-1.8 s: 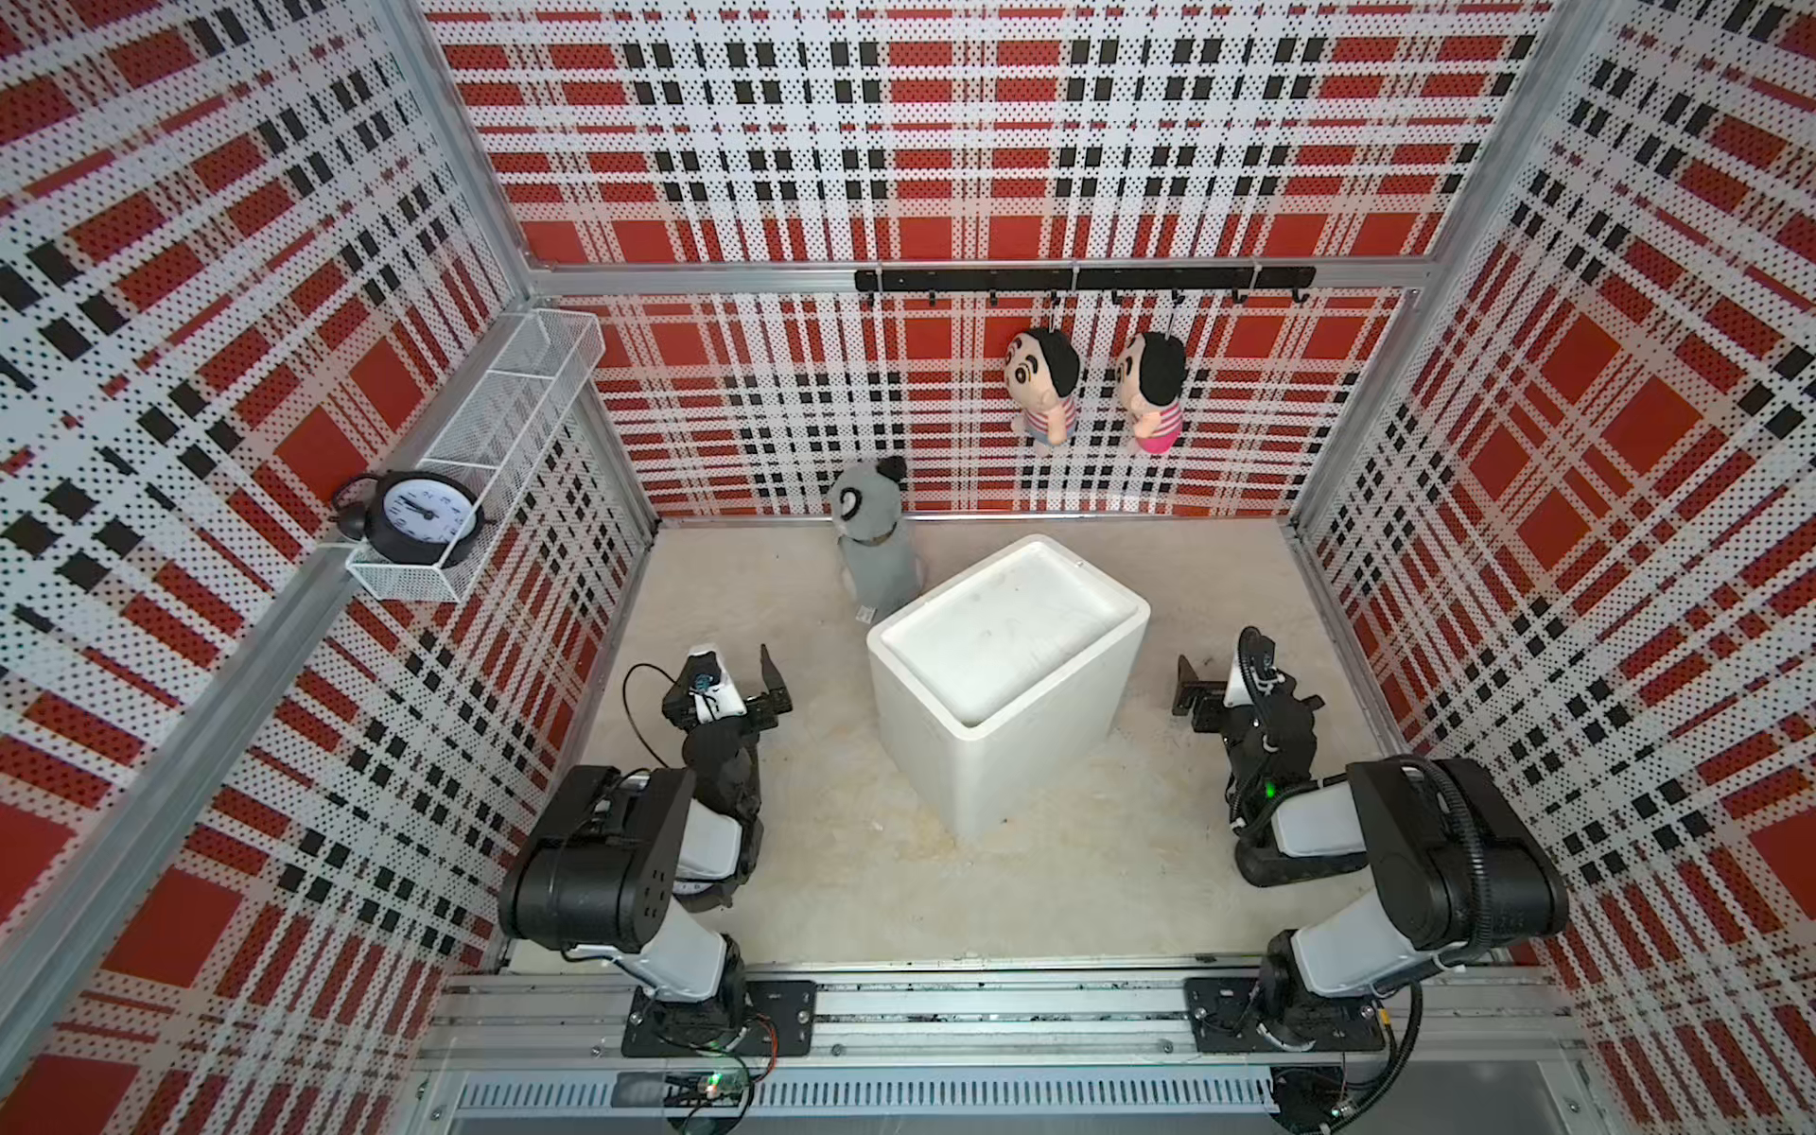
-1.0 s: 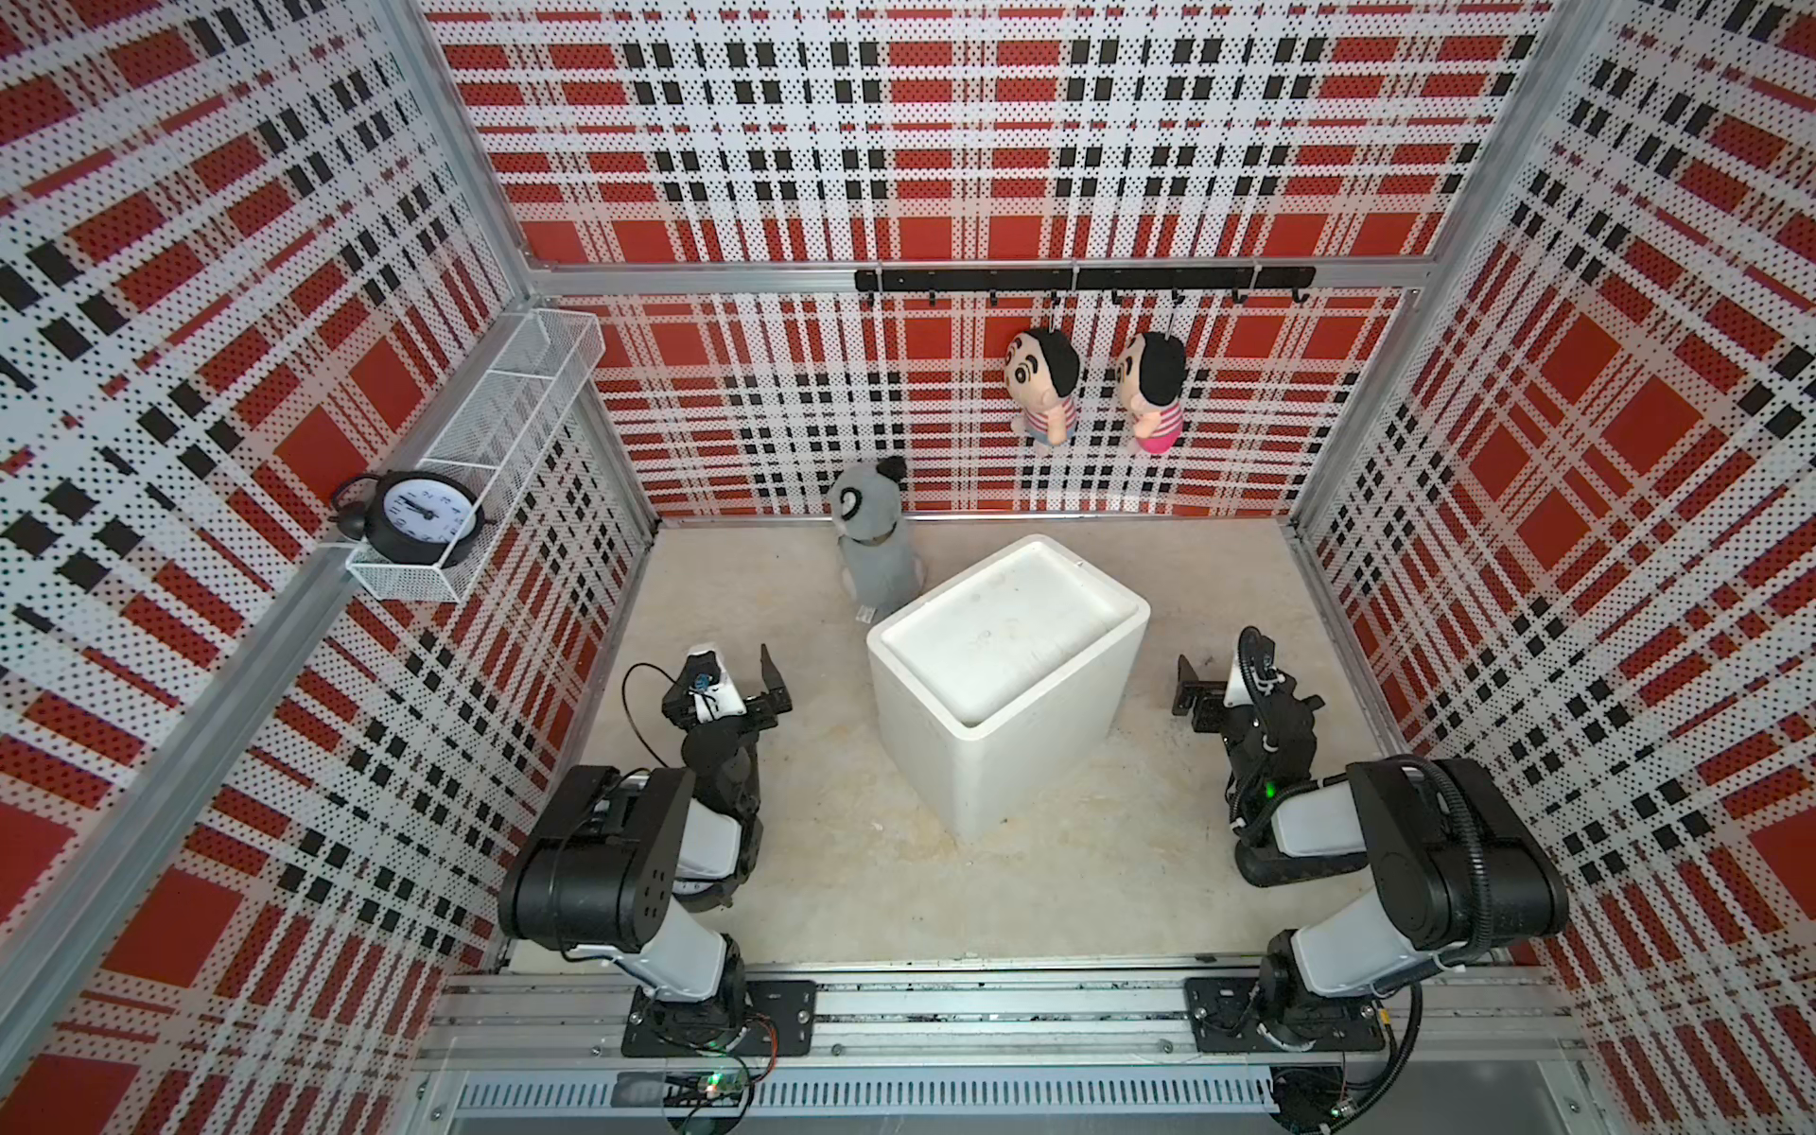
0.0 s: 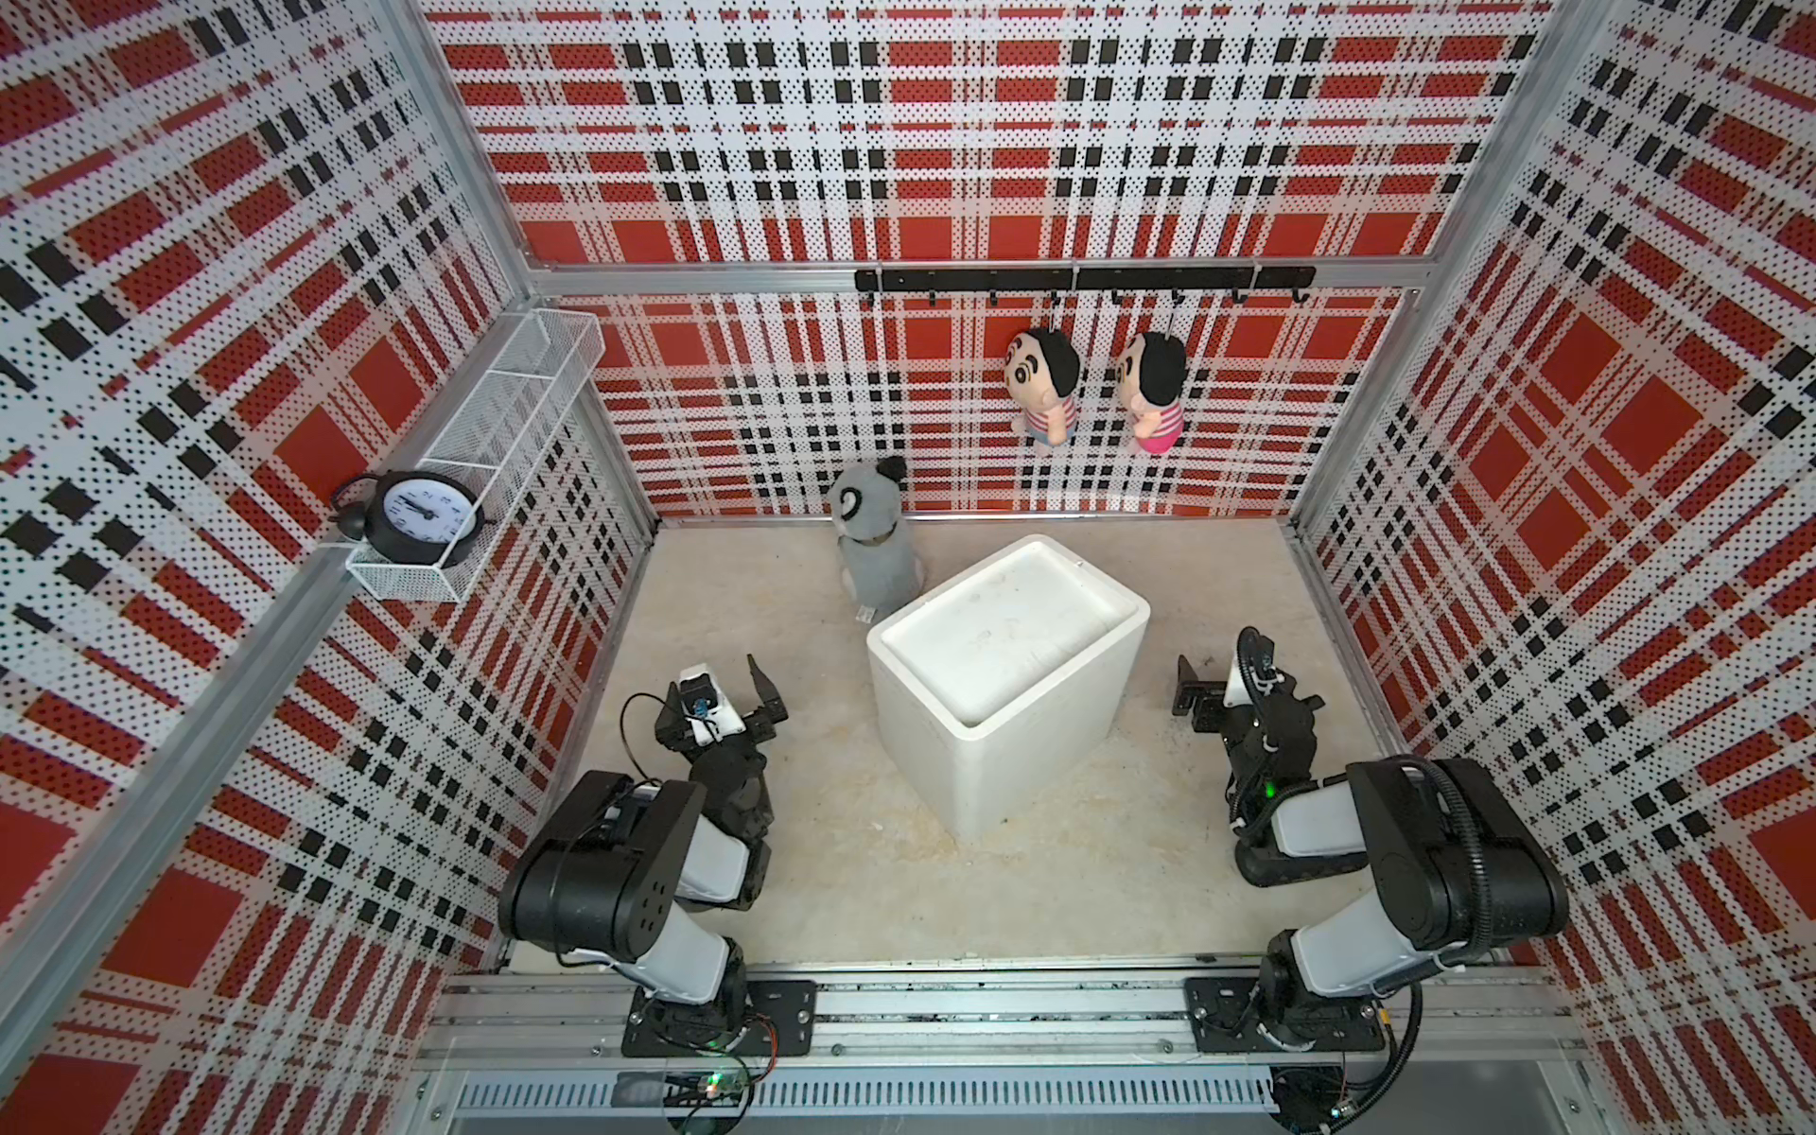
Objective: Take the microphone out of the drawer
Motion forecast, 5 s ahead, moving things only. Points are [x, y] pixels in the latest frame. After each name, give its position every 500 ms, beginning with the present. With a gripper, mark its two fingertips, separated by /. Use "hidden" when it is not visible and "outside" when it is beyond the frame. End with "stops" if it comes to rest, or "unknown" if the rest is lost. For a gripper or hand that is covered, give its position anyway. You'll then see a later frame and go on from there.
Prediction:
white drawer cabinet: [1004, 681] [1004, 681] [1004, 681] [1004, 681] [1004, 681] [1007, 683] [1021, 690] [1050, 687] stops
robot's left gripper: [676, 685]/[750, 660] [693, 612]/[770, 581] [749, 570]/[827, 558] [827, 597]/[898, 607] [863, 629]/[923, 628] [886, 621]/[937, 609] [901, 584]/[951, 571] [946, 538]/[994, 526] [911, 564]/[957, 549] [867, 599]/[933, 597] [874, 655]/[945, 682]
robot's right gripper: [1182, 659]/[1253, 659] [1209, 620]/[1285, 630] [1223, 567]/[1304, 579] [1153, 565]/[1222, 564] [1091, 581]/[1140, 580] [1071, 607]/[1112, 604] [1090, 634]/[1133, 630] [1114, 666]/[1169, 667] [1110, 616]/[1174, 620] [1093, 557]/[1146, 559] [1078, 551]/[1120, 549]

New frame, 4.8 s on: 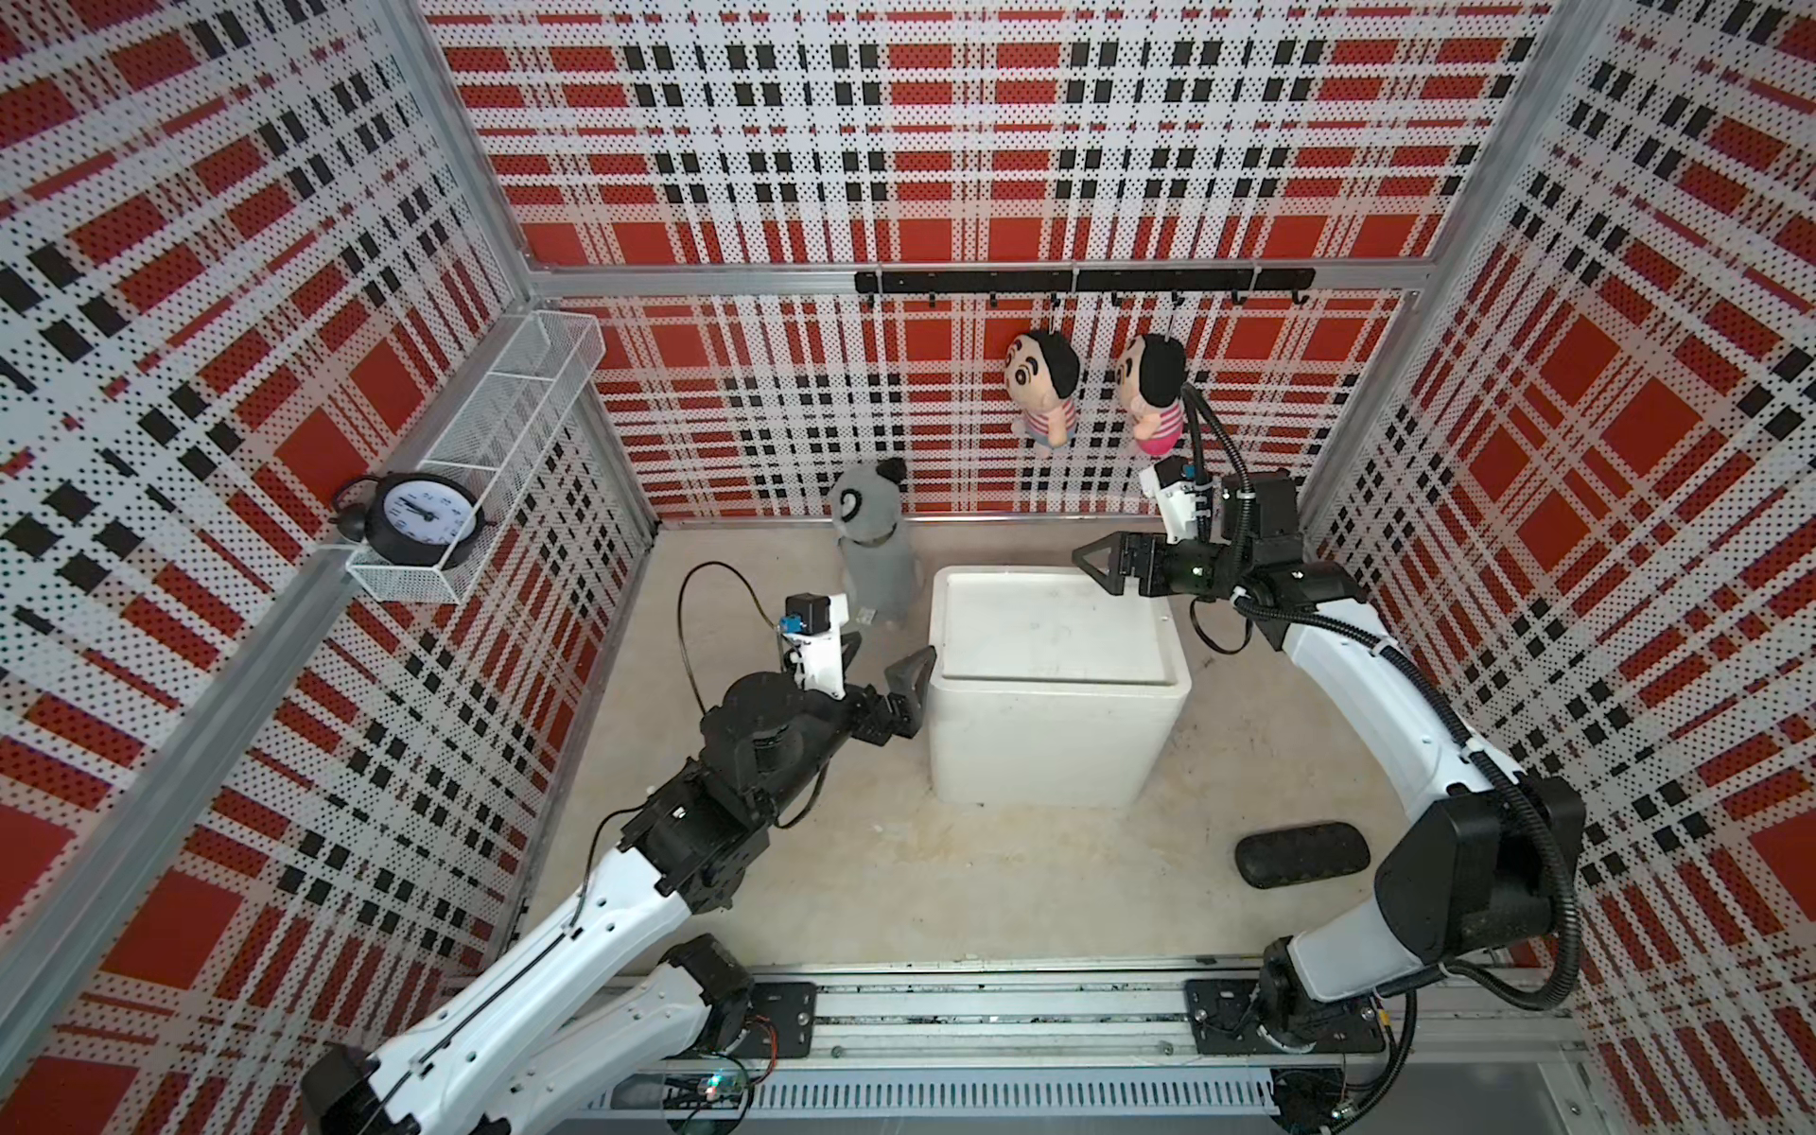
robot's left gripper: [859, 634]/[932, 649] [893, 679]/[962, 711] [892, 685]/[961, 715] [871, 671]/[942, 691] [867, 645]/[937, 661] [872, 620]/[942, 632] [864, 607]/[933, 614] [840, 589]/[910, 594] [847, 579]/[915, 588] [859, 545]/[925, 553] [907, 549]/[959, 543]
robot's right gripper: [1078, 554]/[1124, 552] [1078, 551]/[1118, 548] [1087, 558]/[1124, 554] [1090, 600]/[1121, 593] [1104, 622]/[1146, 617] [1089, 627]/[1145, 644] [1071, 640]/[1133, 668] [1067, 652]/[1133, 673] [1080, 544]/[1135, 552] [1104, 594]/[1164, 607] [1123, 655]/[1188, 665]

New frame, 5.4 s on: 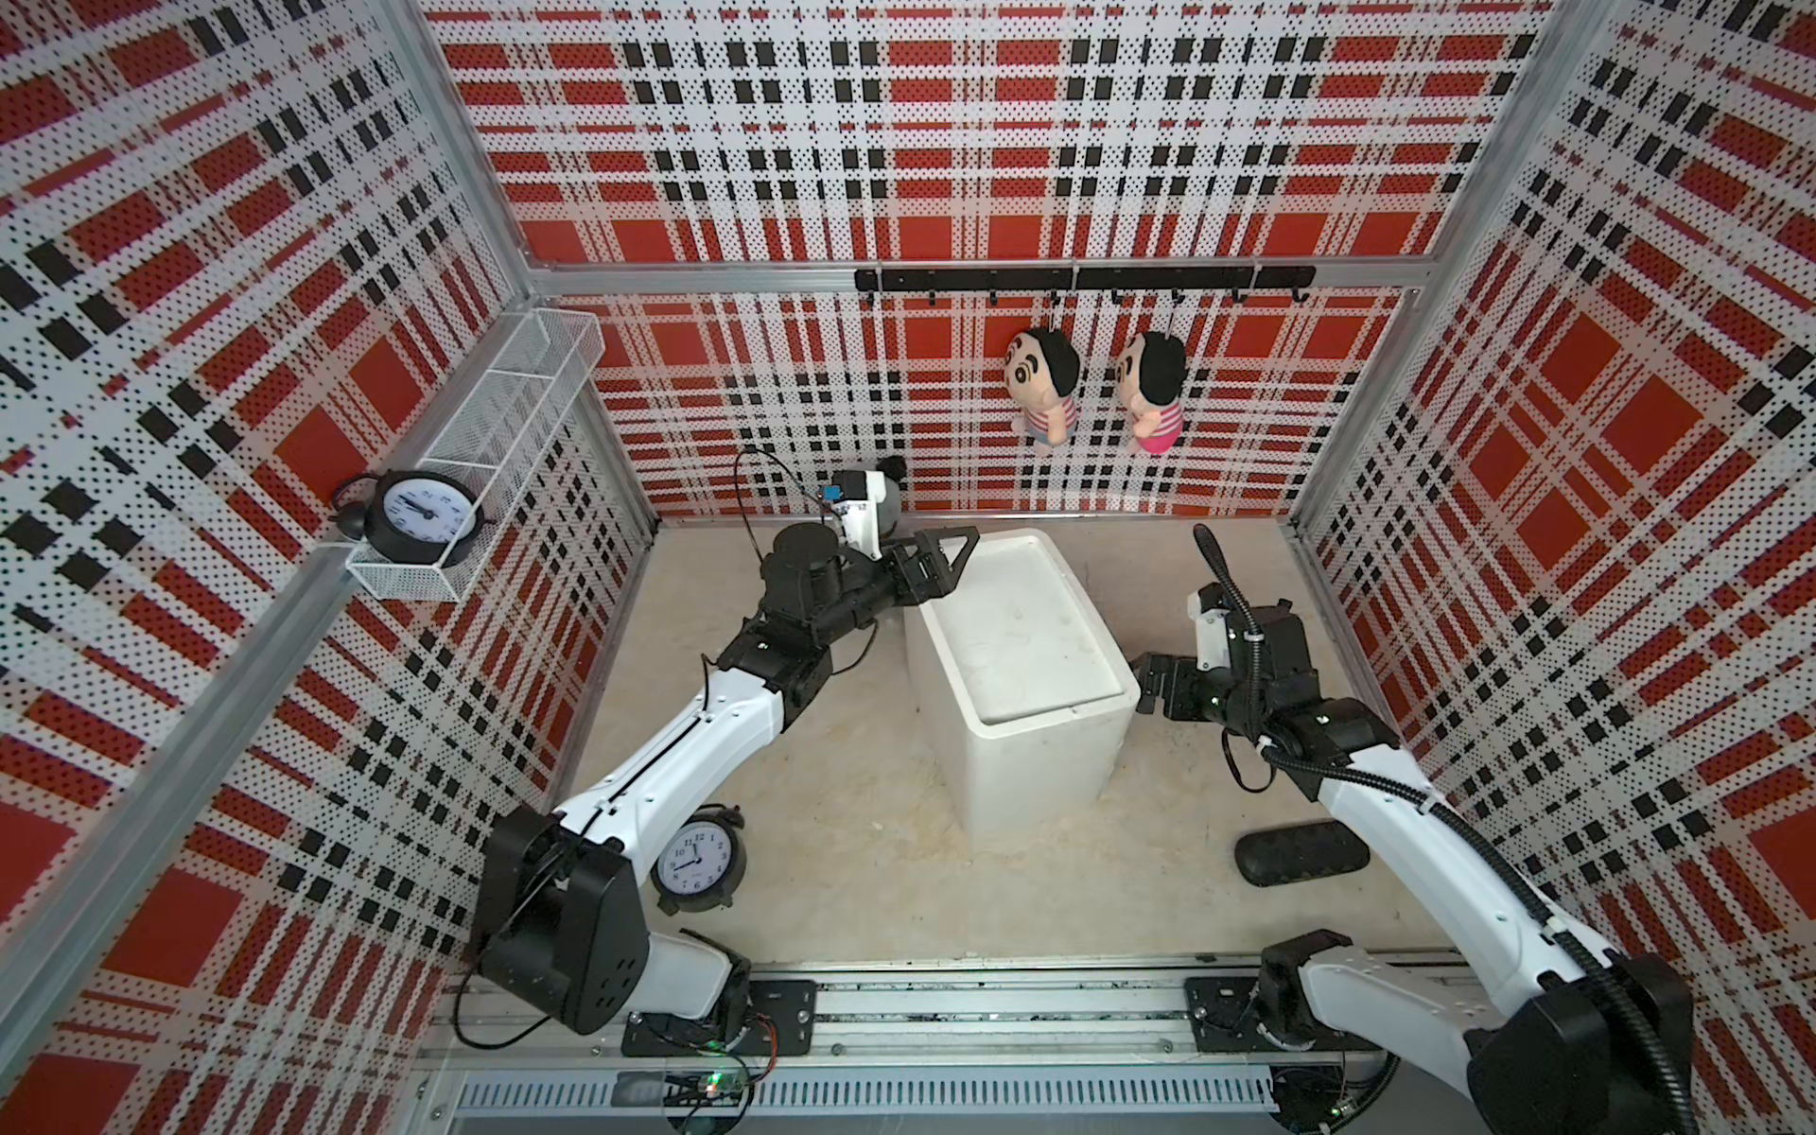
white drawer cabinet: [1021, 678] [1016, 684] [959, 701] [956, 704] [953, 701] [953, 701] [953, 701] [955, 698] [958, 692] [968, 676] [978, 663]
white drawer with brown pull tab: hidden hidden [970, 692] [968, 692] [965, 690] [965, 690] [965, 690] [966, 686] [969, 678] [980, 662] [989, 648]
robot's left gripper: [930, 544]/[976, 534] [941, 532]/[983, 525] [949, 529]/[988, 525] [933, 539]/[971, 532] [869, 553]/[926, 550] [849, 571]/[918, 584] [868, 577]/[917, 589] [888, 588]/[920, 598] [912, 589]/[924, 594] [928, 568]/[940, 573] [943, 548]/[954, 553]
robot's right gripper: [1124, 671]/[1192, 675] [1097, 695]/[1164, 687] [1043, 740]/[1106, 719] [1044, 732]/[1109, 716] [1058, 731]/[1115, 714] [1050, 747]/[1103, 727] [1046, 748]/[1093, 724] [1037, 744]/[1083, 718] [1038, 728]/[1080, 703] [1045, 707]/[1081, 682] [1055, 722]/[1086, 694]

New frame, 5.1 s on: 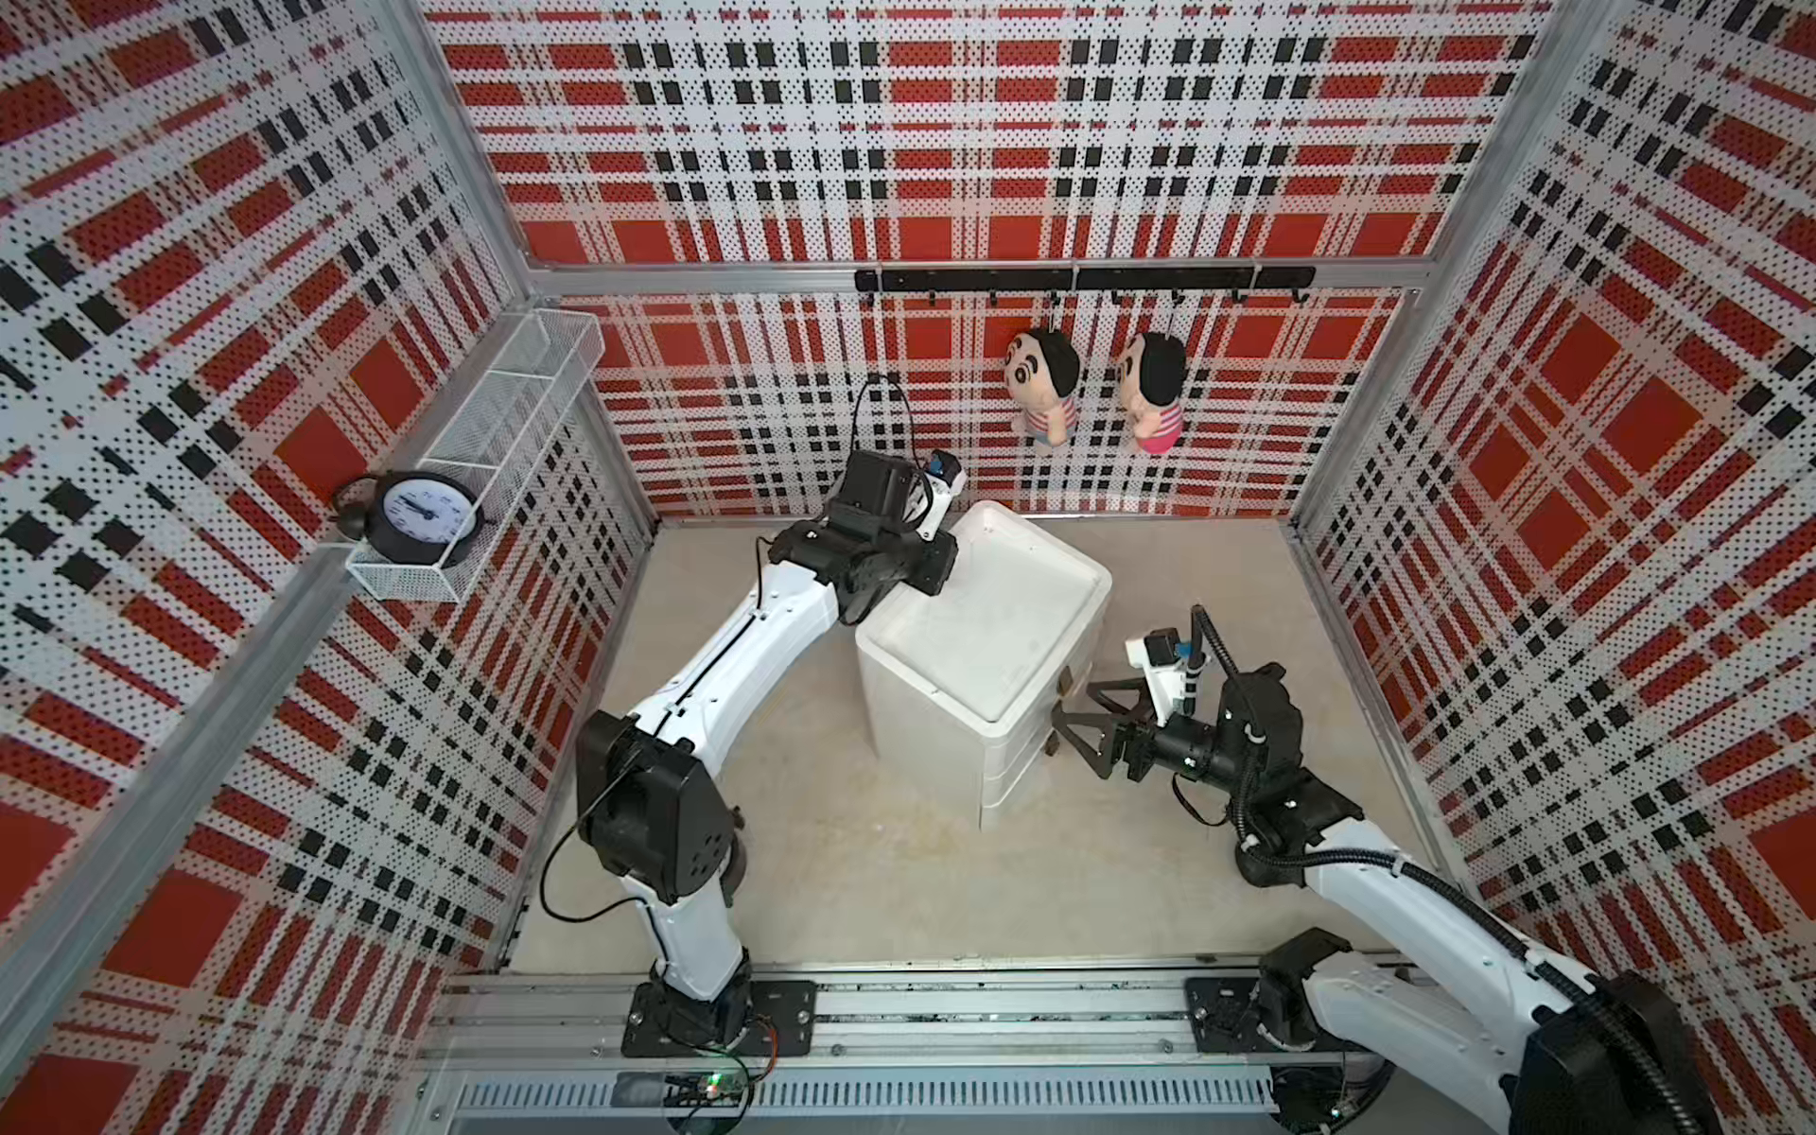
white drawer with brown pull tab: [990, 647] [990, 647] [990, 647] [990, 647] [993, 649] [1015, 662] [1028, 667] [1037, 671] [1054, 678] [1078, 689] [1084, 692]
blue microphone: hidden hidden hidden hidden hidden [1043, 668] [1054, 676] [1063, 679] [1078, 687] [1098, 698] [1104, 701]
second blue microphone: hidden hidden hidden hidden hidden hidden hidden [1039, 667] [1050, 673] [1072, 684] [1078, 687]
robot's right gripper: [1056, 719]/[1089, 690] [1053, 706]/[1078, 684] [1052, 696]/[1065, 682] [1058, 690]/[1060, 689] [1067, 690]/[1068, 688] [1095, 703]/[1097, 702] [1109, 704]/[1111, 703] [1123, 702]/[1124, 701] [1155, 715]/[1157, 714] [1195, 719]/[1197, 719] [1199, 721]/[1205, 721]

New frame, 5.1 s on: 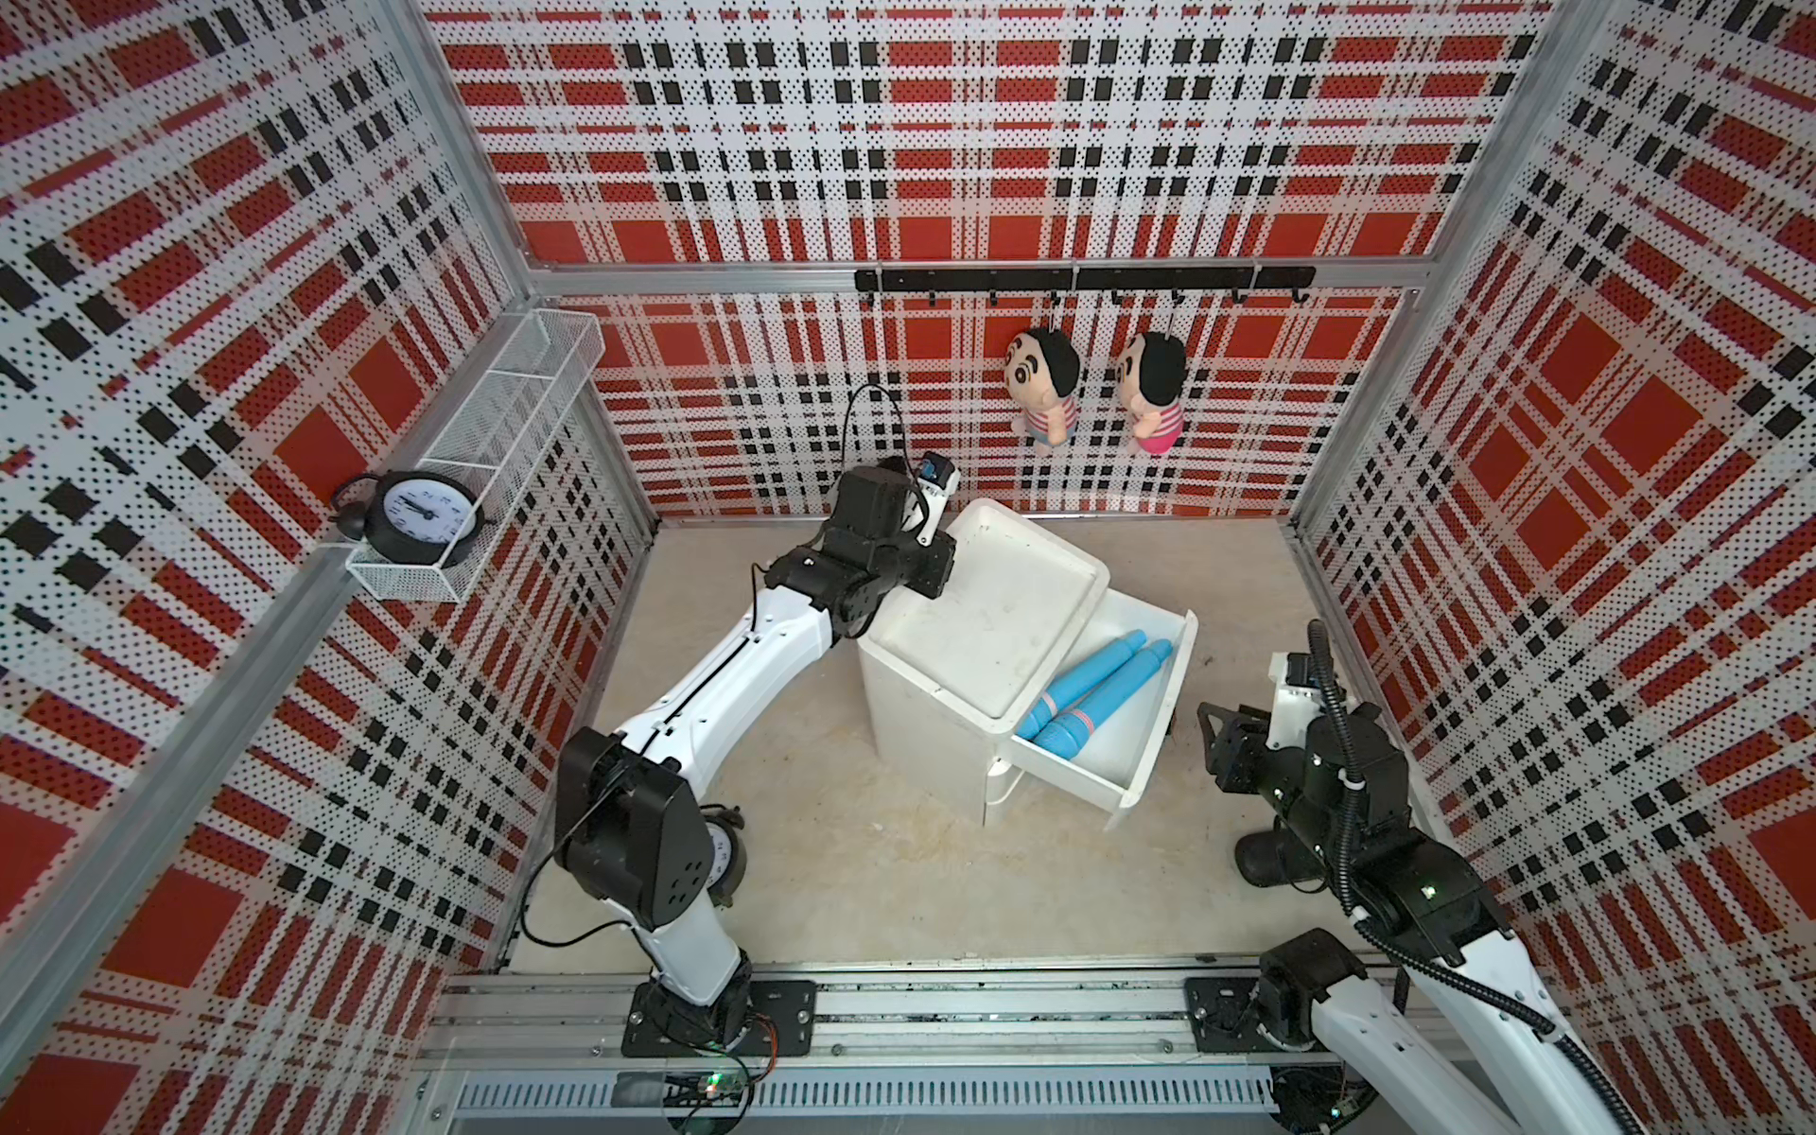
robot's left gripper: [937, 540]/[948, 545] [938, 541]/[950, 546] [935, 538]/[958, 549] [912, 531]/[975, 556] [903, 524]/[967, 549] [990, 520]/[1054, 572] [1099, 621]/[1143, 674] [1108, 650]/[1143, 692] [1116, 661]/[1145, 699] [1111, 669]/[1139, 705] [1108, 676]/[1135, 713]
robot's right gripper: [1203, 707]/[1240, 712] [1196, 657]/[1278, 668] [1153, 634]/[1234, 633] [1134, 642]/[1211, 637] [1142, 618]/[1222, 615] [1198, 608]/[1275, 619] [1225, 649]/[1301, 667] [1231, 659]/[1308, 680] [1244, 663]/[1324, 684] [1245, 643]/[1323, 666] [1260, 627]/[1340, 653]

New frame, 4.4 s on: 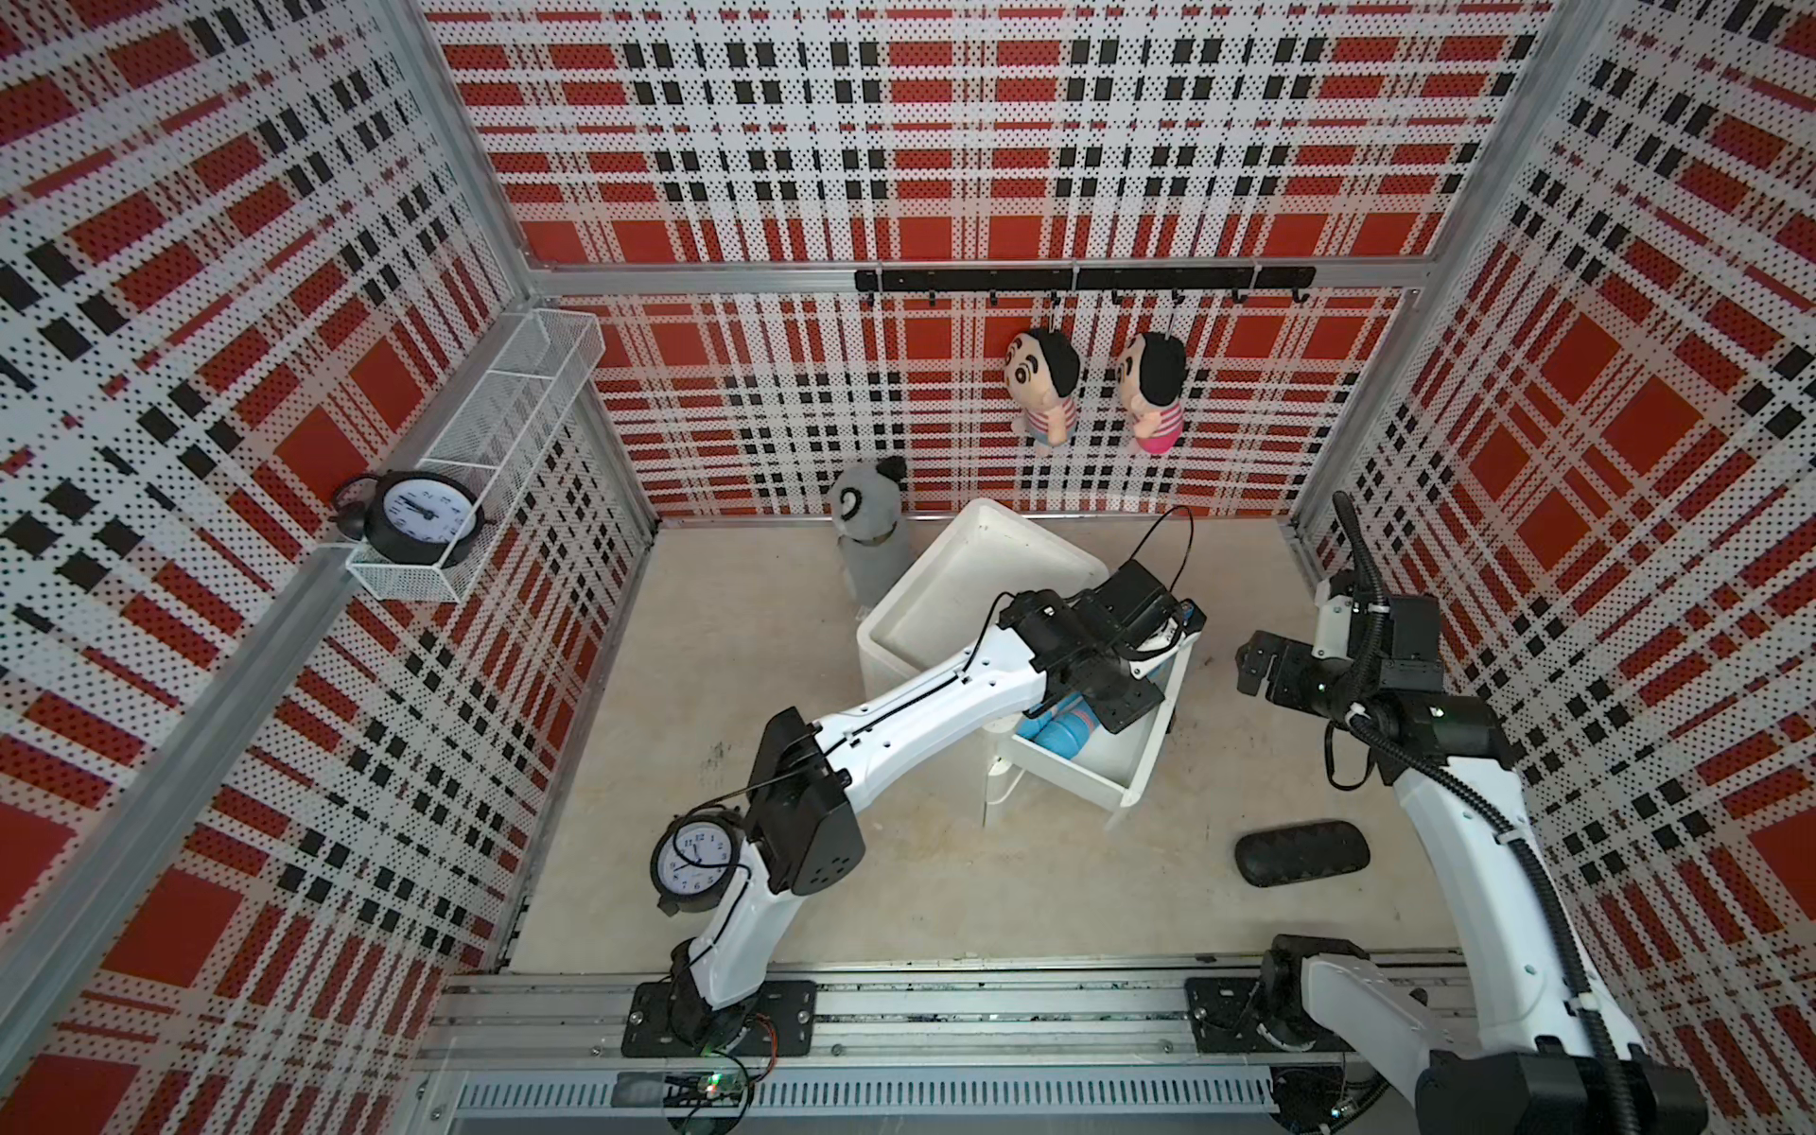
blue microphone: [1104, 701] [1103, 701] [1102, 701] [1101, 699] [1101, 696] [1097, 693] [1082, 663] [1064, 610] [1050, 553] [861, 545] [777, 615]
robot's left gripper: [1111, 669]/[1139, 706] [1109, 676]/[1134, 711] [1103, 674]/[1135, 720] [1104, 680]/[1122, 706] [1101, 677]/[1119, 699] [1102, 676]/[1121, 697] [1093, 638]/[1114, 656] [1085, 606]/[1108, 621] [1061, 529]/[1084, 541] [859, 506]/[883, 508] [750, 614]/[774, 607]
robot's right gripper: [1243, 654]/[1322, 676] [1258, 625]/[1338, 652] [1260, 627]/[1340, 653] [1258, 630]/[1338, 656] [1257, 626]/[1336, 652] [1255, 622]/[1333, 648] [1243, 623]/[1318, 647] [1180, 642]/[1245, 647] [1148, 670]/[1212, 662] [1128, 669]/[1191, 651] [1110, 674]/[1174, 649]

